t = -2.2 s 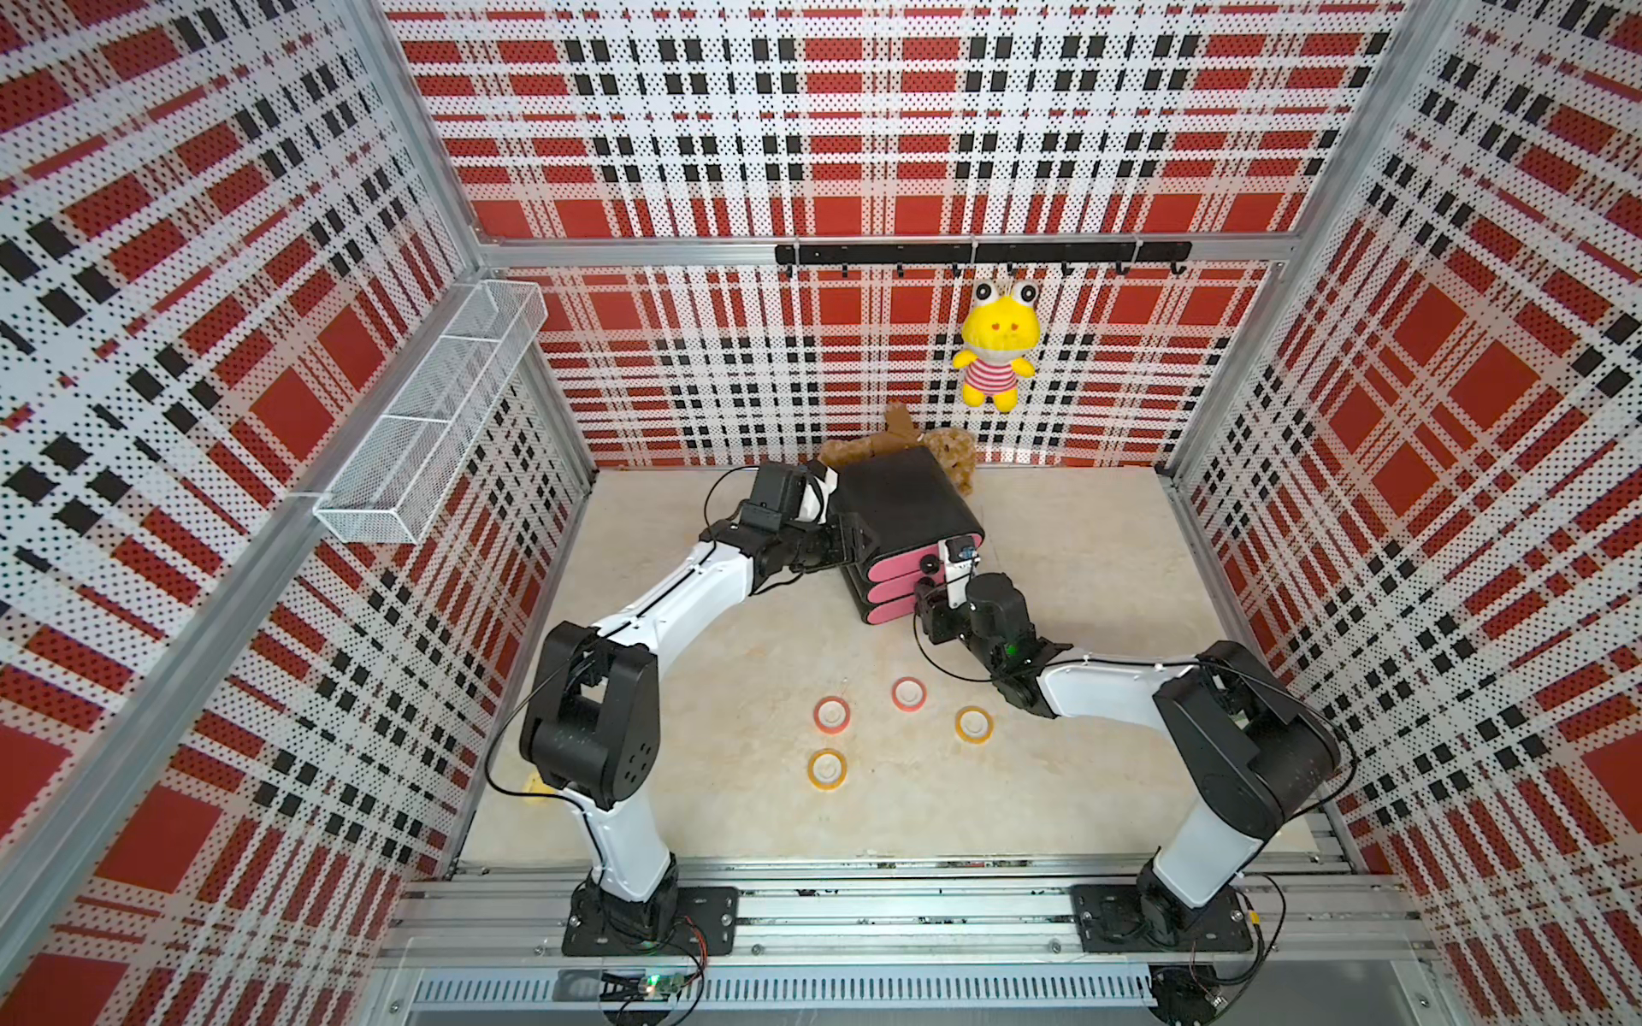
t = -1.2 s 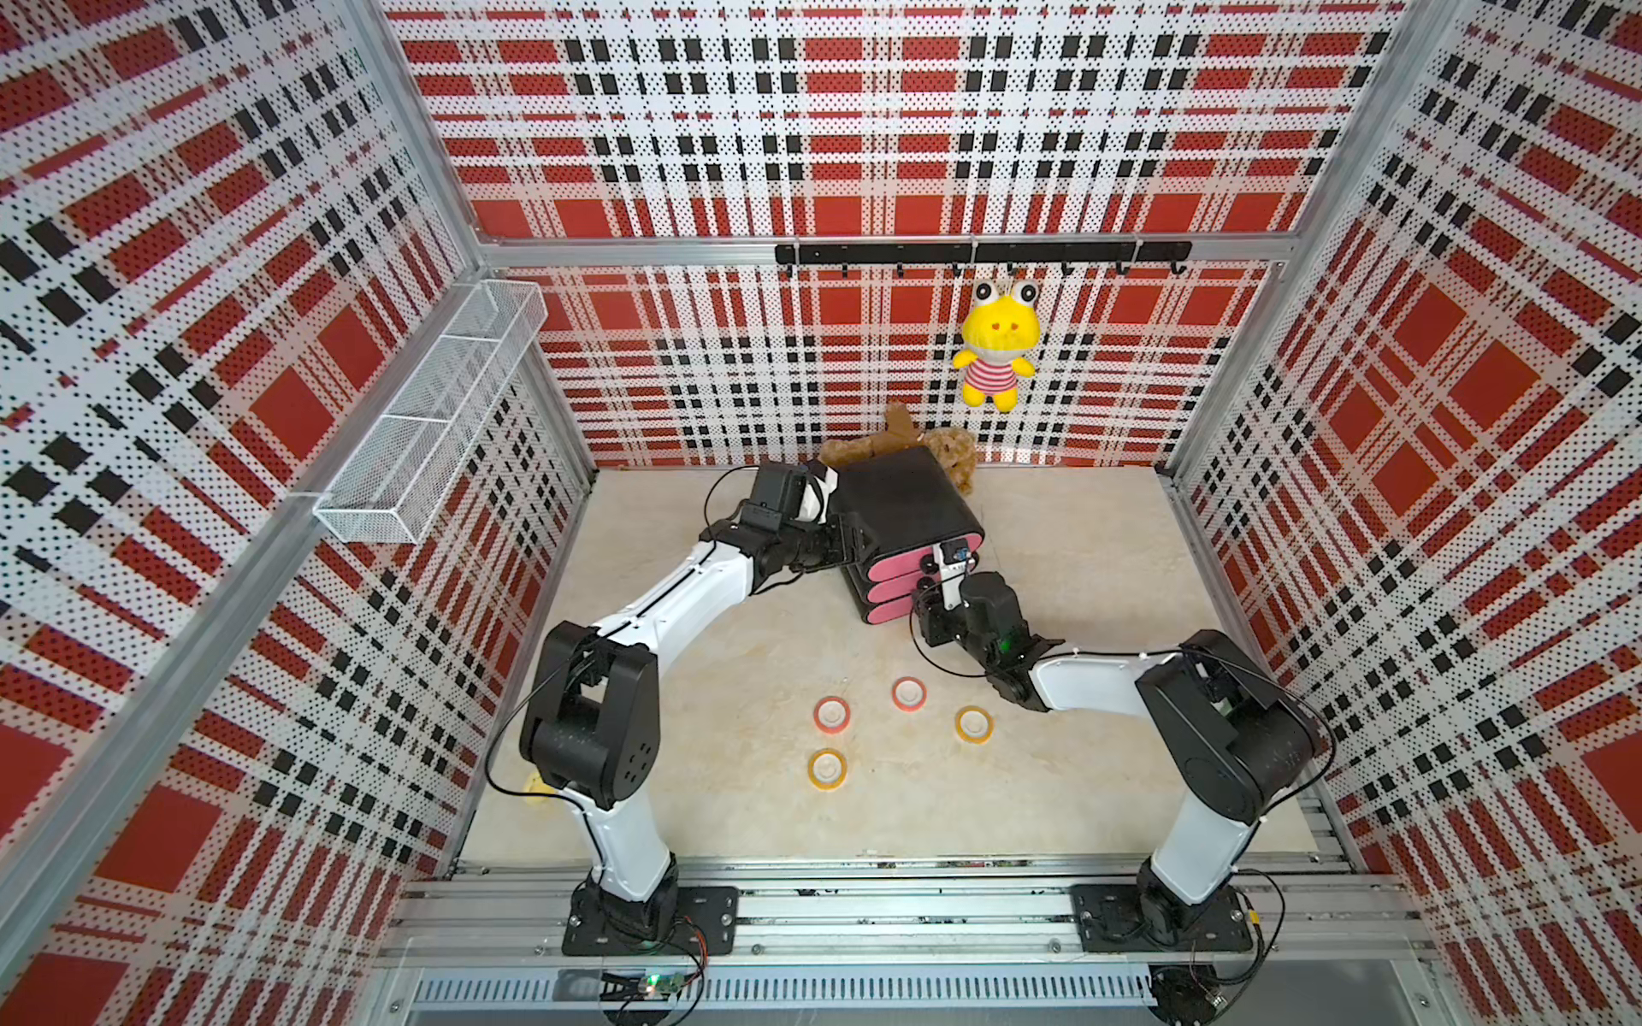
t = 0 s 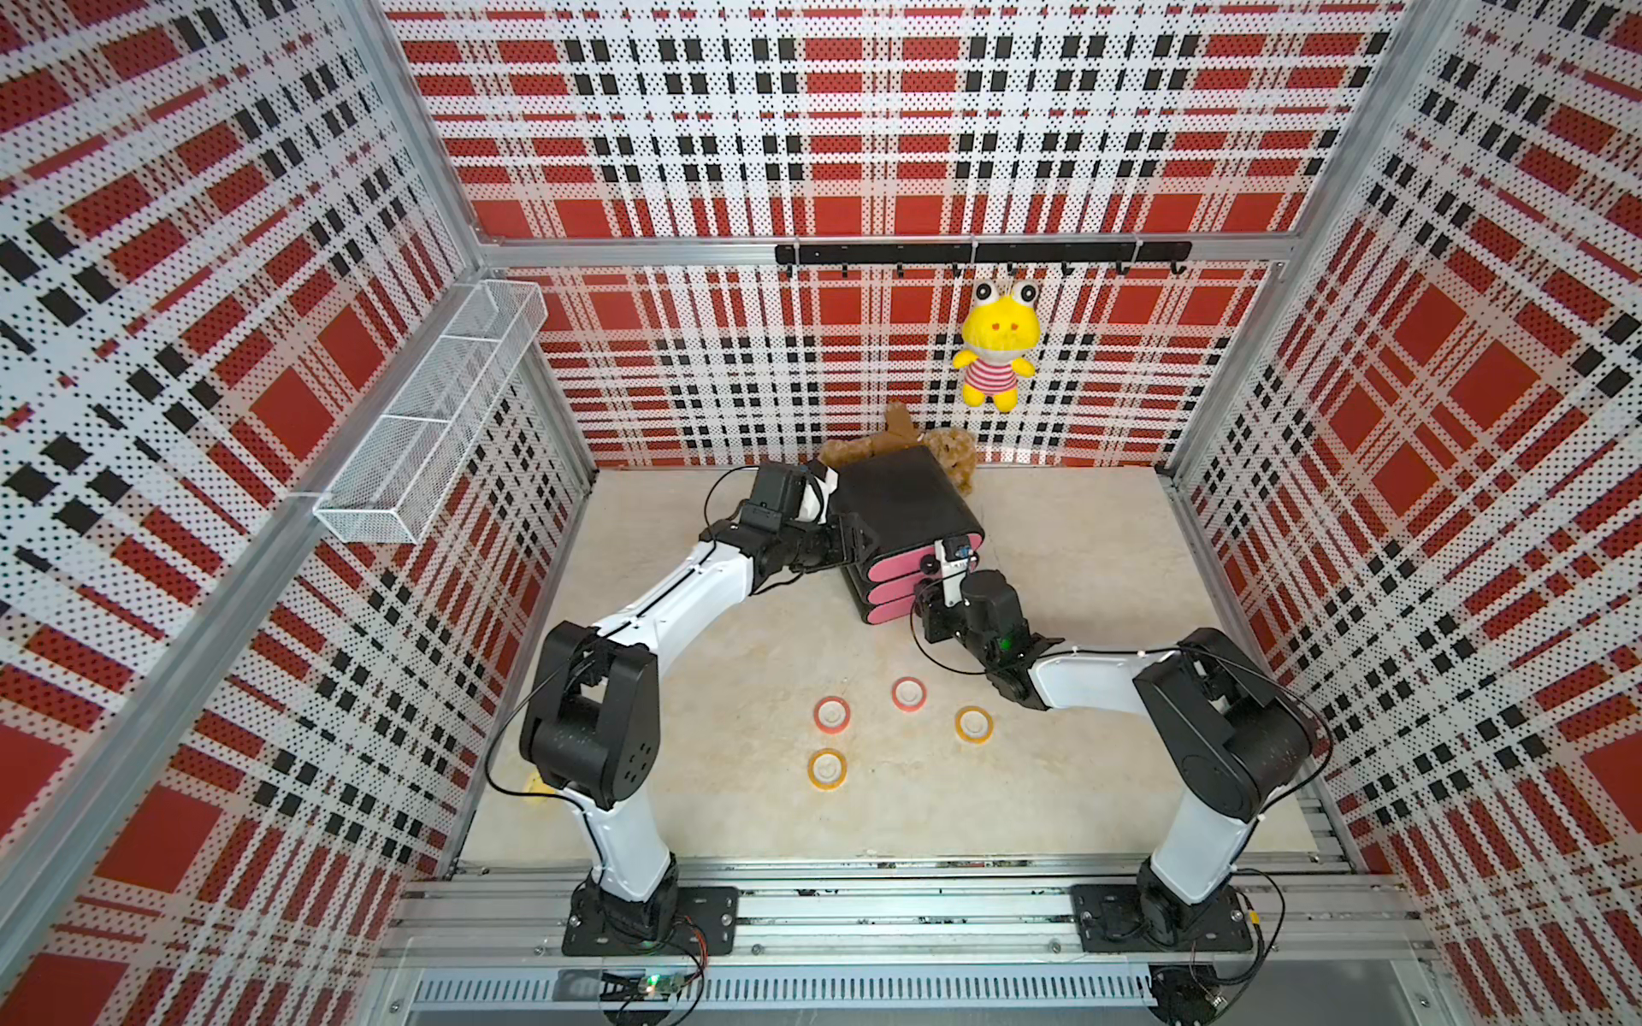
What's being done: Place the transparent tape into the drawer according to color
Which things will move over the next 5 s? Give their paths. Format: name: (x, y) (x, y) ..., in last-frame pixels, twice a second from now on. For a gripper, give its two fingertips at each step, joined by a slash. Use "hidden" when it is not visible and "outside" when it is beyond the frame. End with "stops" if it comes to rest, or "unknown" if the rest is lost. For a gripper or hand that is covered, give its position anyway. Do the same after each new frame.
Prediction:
robot's left gripper: (849, 549)/(880, 542) (849, 550)/(881, 542) (849, 550)/(881, 542) (849, 550)/(882, 542) (845, 550)/(889, 541) (825, 533)/(879, 521) (783, 590)/(841, 577) (764, 624)/(819, 608) stops
robot's right gripper: (915, 589)/(934, 585) (927, 608)/(946, 603) (933, 629)/(953, 623) (931, 627)/(967, 618) (947, 634)/(997, 621) (960, 681)/(1018, 662) (960, 704)/(1019, 685) (968, 729)/(1020, 711) (960, 736)/(1008, 715) (953, 736)/(998, 716) (949, 735)/(991, 717)

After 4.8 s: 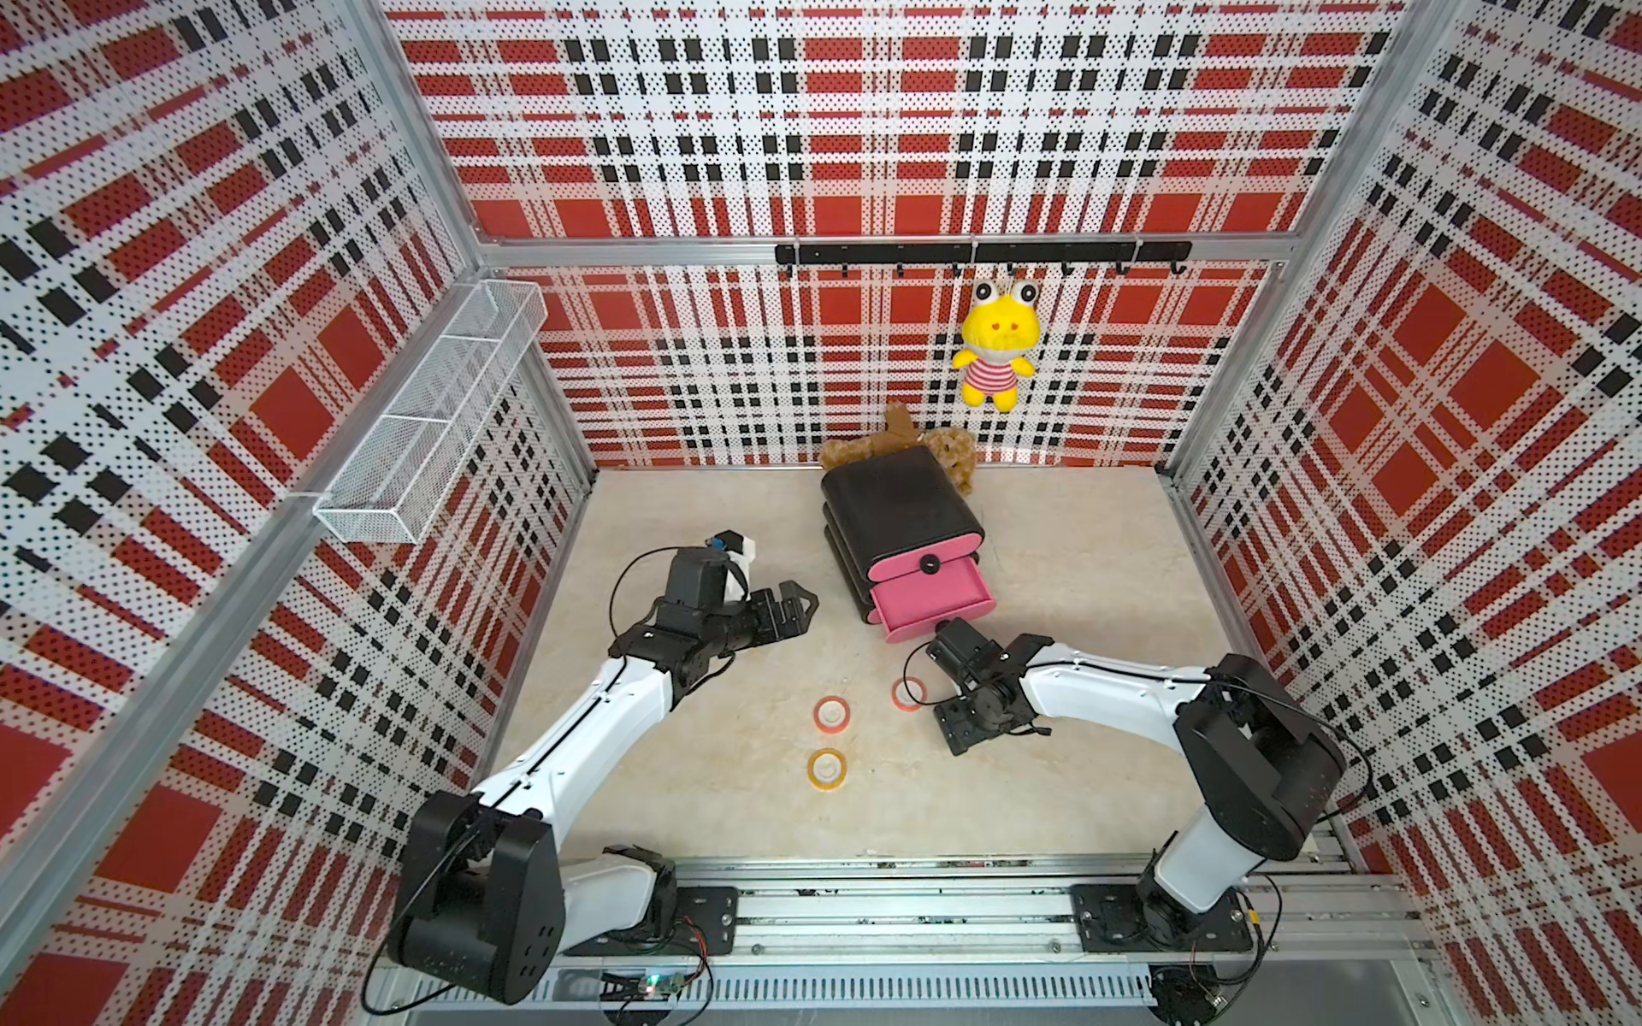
robot's left gripper: (763, 617)/(815, 601) (763, 617)/(815, 601) (765, 617)/(817, 602) (765, 614)/(817, 599) (766, 609)/(817, 594) (774, 605)/(826, 591) (777, 606)/(829, 593) (777, 605)/(829, 591) (777, 605)/(828, 591) (777, 605)/(828, 591) (790, 646)/(849, 639)
robot's right gripper: (950, 736)/(995, 716) (948, 736)/(989, 719) (950, 736)/(984, 722) (954, 738)/(988, 724) (963, 734)/(998, 720) (966, 708)/(1002, 695) (962, 642)/(1000, 632) (956, 599)/(992, 589) (945, 591)/(980, 581) (933, 591)/(983, 576) (950, 585)/(1014, 568)

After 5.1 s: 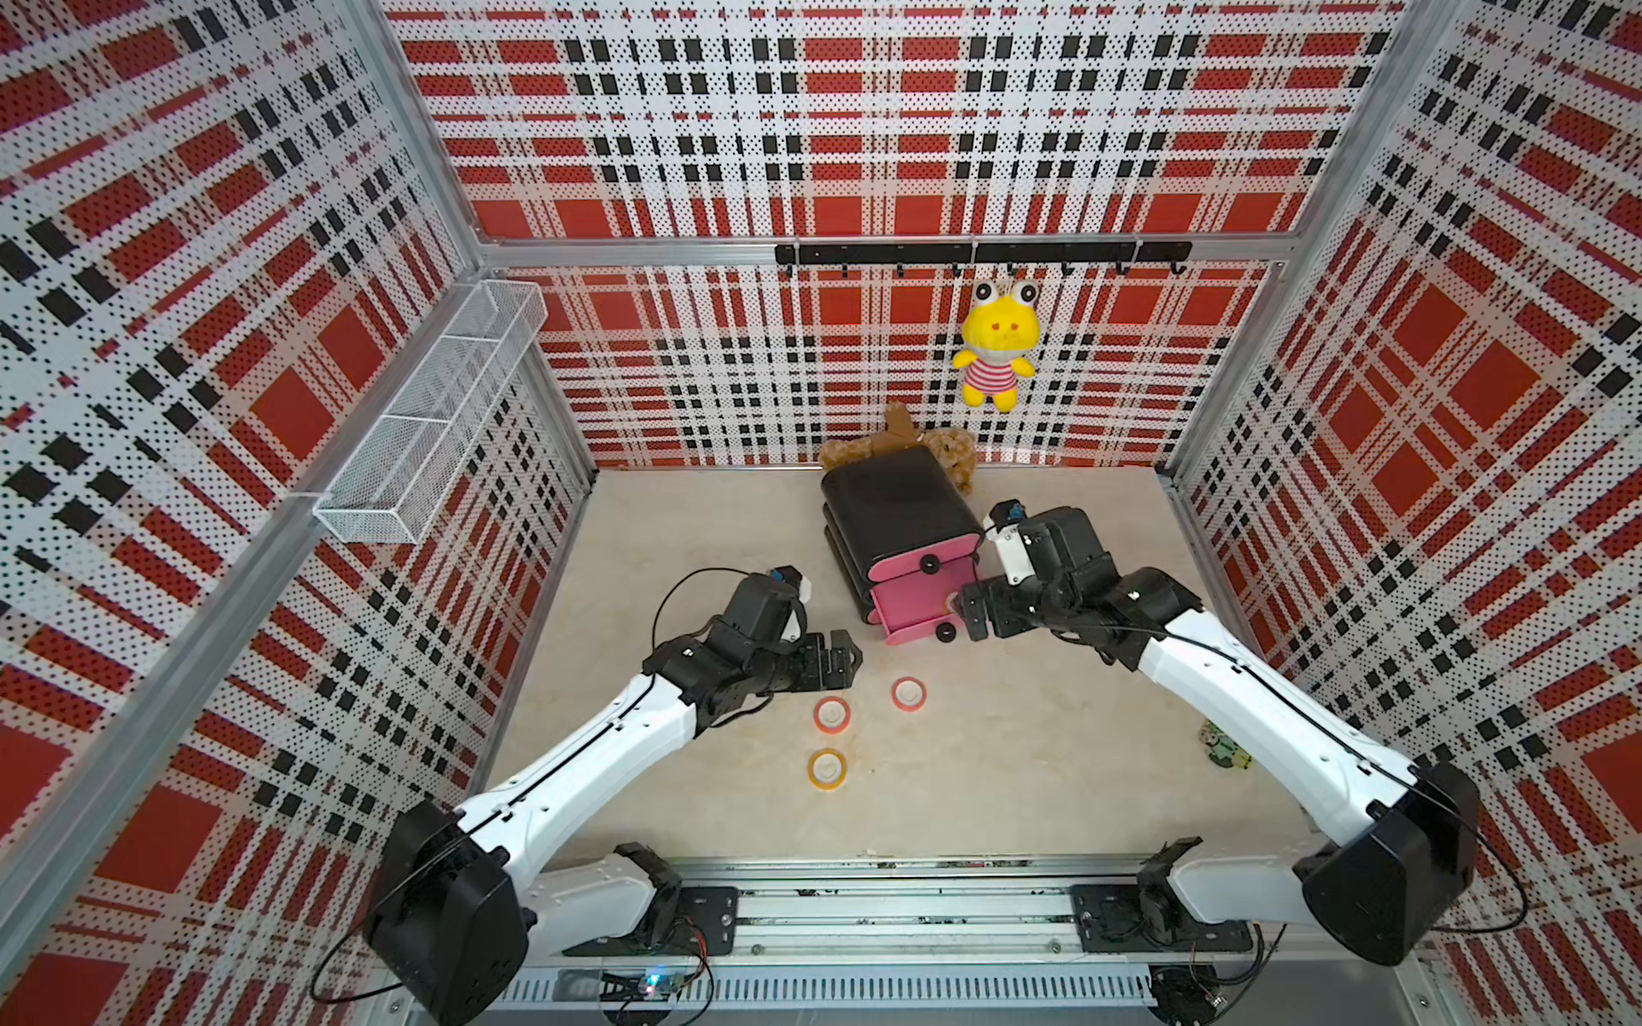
robot's left gripper: (800, 664)/(861, 659) (809, 736)/(876, 742) (798, 763)/(861, 778) (797, 752)/(855, 768) (800, 757)/(853, 775) (807, 760)/(850, 775) stops
robot's right gripper: (958, 603)/(1021, 585) (975, 671)/(1030, 659) (976, 690)/(1029, 679) (983, 689)/(1035, 679) stops

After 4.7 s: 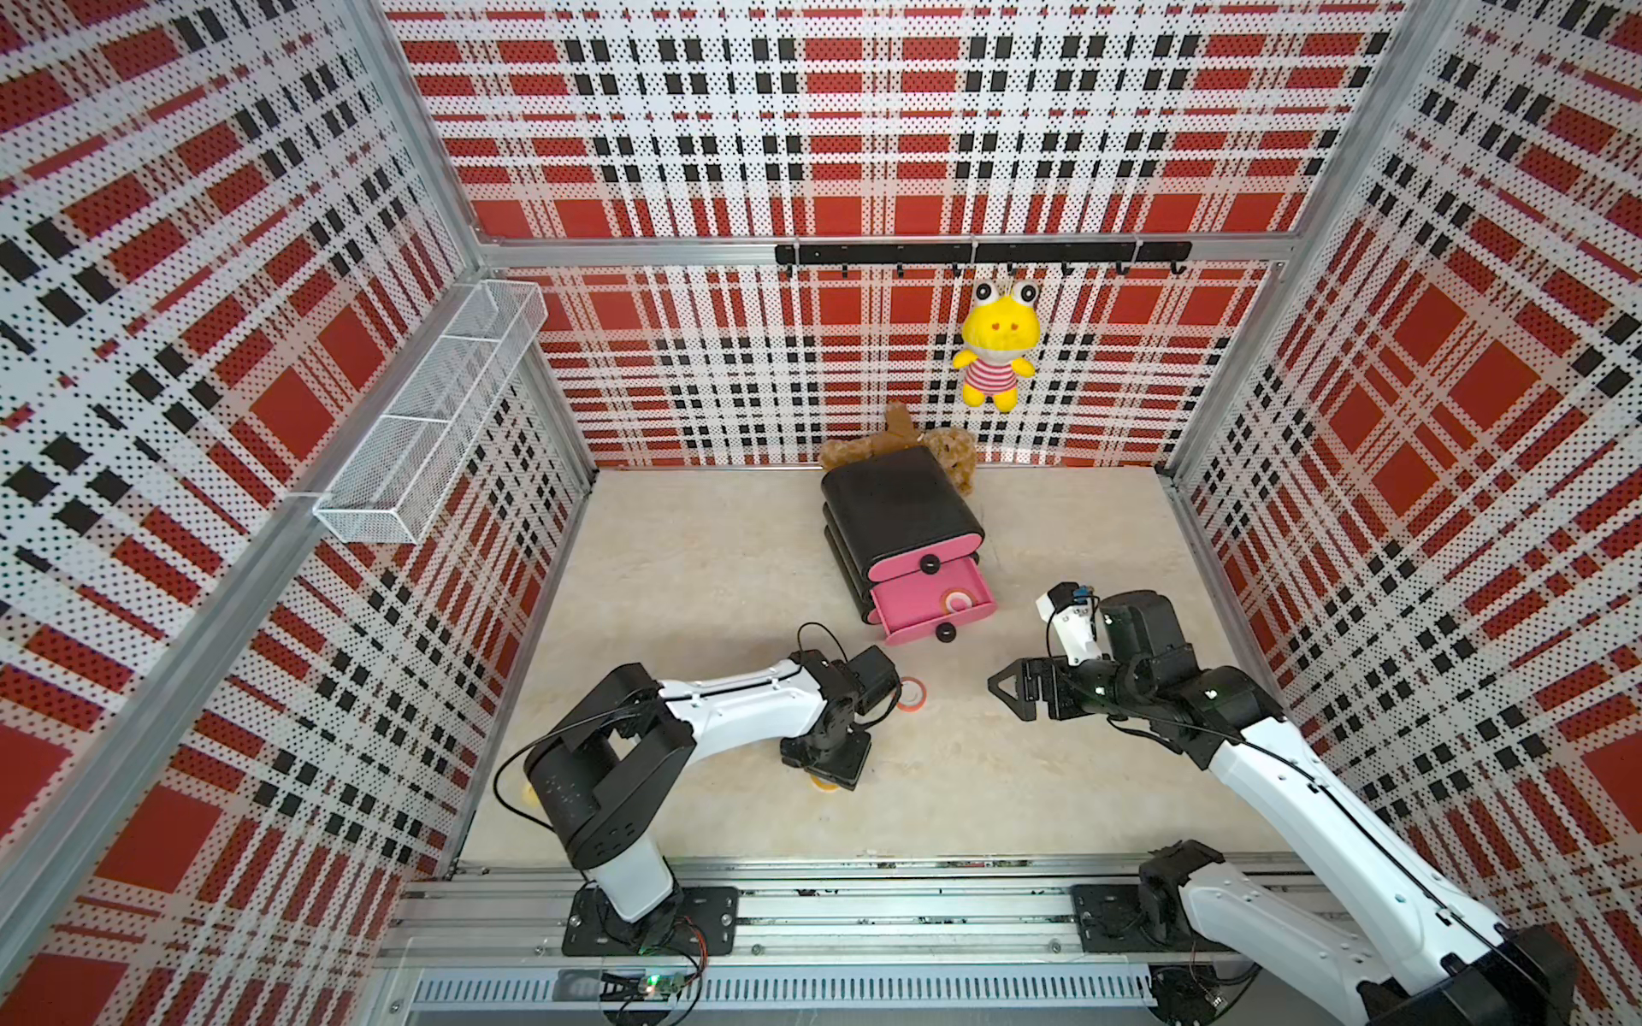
yellow tape roll: (826, 767) (830, 764) (834, 762) hidden hidden hidden hidden (911, 608) stops
robot's left gripper: (811, 765)/(849, 780) (811, 765)/(849, 779) (816, 756)/(854, 770) (821, 728)/(859, 742) (830, 671)/(870, 682) (862, 619)/(903, 630) (888, 602)/(927, 612) (900, 591)/(938, 602) (892, 582)/(939, 597) (898, 569)/(953, 587) (886, 533)/(957, 542)

